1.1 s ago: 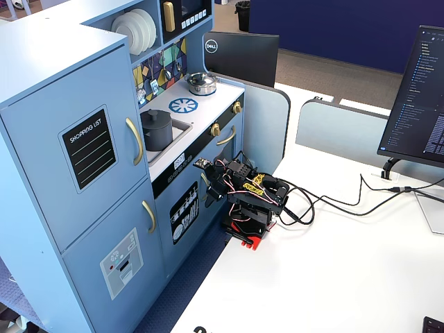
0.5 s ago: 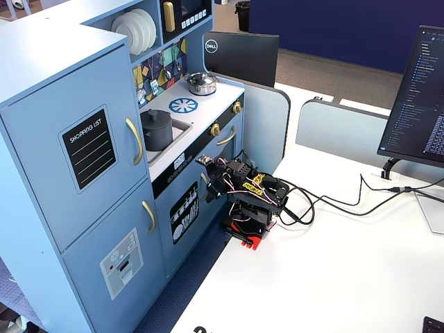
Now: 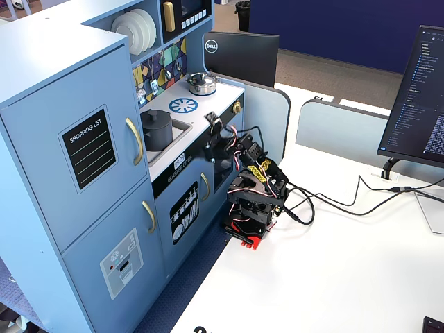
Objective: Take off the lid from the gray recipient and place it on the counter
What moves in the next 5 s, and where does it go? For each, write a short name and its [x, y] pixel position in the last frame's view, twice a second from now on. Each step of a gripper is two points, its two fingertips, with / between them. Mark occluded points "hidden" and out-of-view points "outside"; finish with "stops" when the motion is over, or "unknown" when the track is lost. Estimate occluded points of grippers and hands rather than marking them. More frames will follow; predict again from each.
gray pot lid: [155, 118] [155, 118] [155, 118] [155, 118] [155, 118] [155, 118] [156, 113] [157, 106] [181, 92] [193, 97] [197, 107]
black robot gripper: [191, 157]/[191, 154] [175, 121]/[182, 115] [163, 121]/[173, 114] [152, 121]/[163, 112] [145, 121]/[155, 111] [145, 119]/[151, 114] [148, 113]/[152, 109] [151, 105]/[154, 101] [177, 90]/[180, 88] [189, 94]/[192, 92] [192, 105]/[196, 103]

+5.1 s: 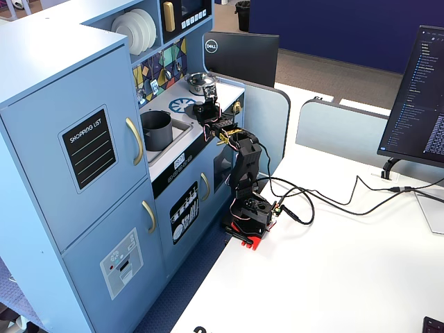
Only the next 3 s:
black robot gripper: [193, 108]/[197, 105] [189, 112]/[199, 107] [189, 111]/[201, 106] [194, 126]/[202, 122] [202, 190]/[202, 188] [206, 205]/[205, 203] [208, 206]/[207, 204]

